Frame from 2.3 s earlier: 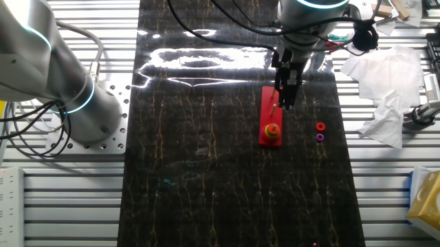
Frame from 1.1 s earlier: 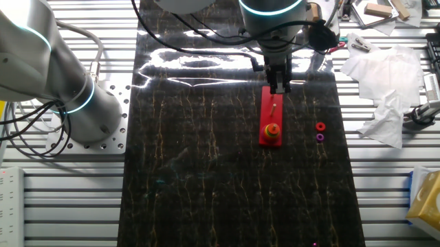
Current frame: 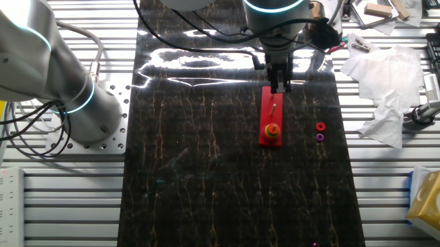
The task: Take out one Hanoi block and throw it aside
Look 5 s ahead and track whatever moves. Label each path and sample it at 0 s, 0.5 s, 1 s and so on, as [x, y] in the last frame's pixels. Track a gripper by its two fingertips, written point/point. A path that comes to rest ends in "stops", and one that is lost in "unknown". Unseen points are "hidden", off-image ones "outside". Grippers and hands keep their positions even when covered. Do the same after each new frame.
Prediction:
gripper: [280, 88]/[280, 88] [281, 87]/[281, 87] [285, 82]/[285, 89] [286, 83]/[287, 90] [287, 81]/[288, 96] [288, 85]/[289, 101] [290, 87]/[292, 108] [293, 92]/[296, 113] [293, 94]/[296, 116] stops

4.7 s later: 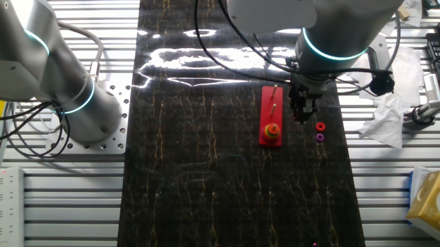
gripper: [293, 95]/[295, 117] [294, 95]/[295, 117] [294, 99]/[295, 113] [296, 97]/[297, 118] [295, 99]/[297, 121] [294, 104]/[296, 125] [289, 109]/[291, 130] [284, 111]/[287, 132] [280, 114]/[282, 134] [276, 116]/[278, 137] [275, 123]/[276, 136]

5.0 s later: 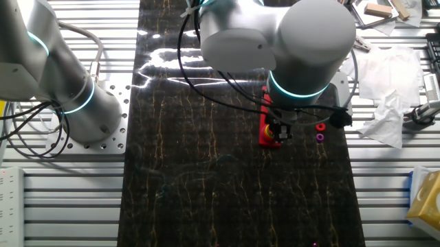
orange ring block: hidden hidden hidden hidden hidden hidden [276, 126] [286, 120] [301, 114] [316, 104] [324, 97]
gripper: [275, 123]/[276, 136] [274, 123]/[275, 137] [274, 124]/[275, 138] [274, 124]/[275, 138] [274, 126]/[275, 135] [275, 126]/[275, 135] [277, 123]/[278, 132] [286, 117]/[287, 126] [304, 110]/[304, 119] [322, 98]/[323, 108] [326, 93]/[327, 102]

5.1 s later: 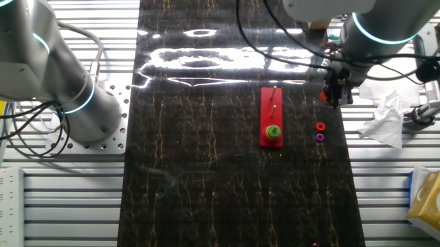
orange ring block: [325, 96] [330, 92] [328, 91] [323, 89] [319, 90] [317, 93] [314, 96] stops
gripper: [327, 93]/[327, 102] [332, 89]/[333, 98] [327, 91]/[329, 99] [323, 85]/[324, 94] [318, 90]/[319, 98] [313, 94]/[314, 103] stops

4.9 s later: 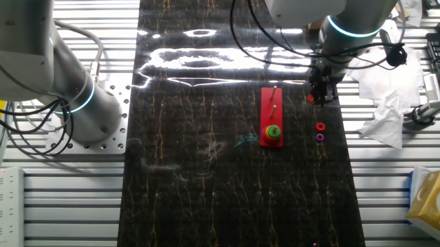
orange ring block: [313, 98] [313, 99] [314, 103] [315, 104] [318, 105] [321, 108] stops
gripper: [313, 96]/[315, 104] [313, 97]/[315, 105] [314, 102]/[317, 110] [316, 103]/[318, 110] [318, 104]/[320, 112] [321, 106]/[323, 114] stops

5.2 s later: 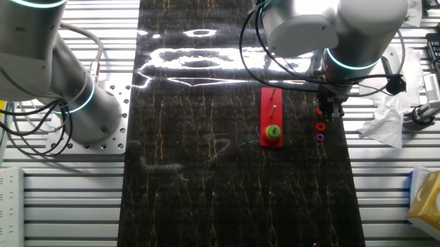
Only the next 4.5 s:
gripper: [322, 109]/[324, 117] [320, 110]/[322, 118] [318, 110]/[320, 118] [318, 110]/[319, 118] [317, 111]/[318, 119] [316, 111]/[318, 119] [316, 109]/[318, 121] [315, 103]/[318, 119] [314, 105]/[315, 110] [314, 106]/[314, 106]

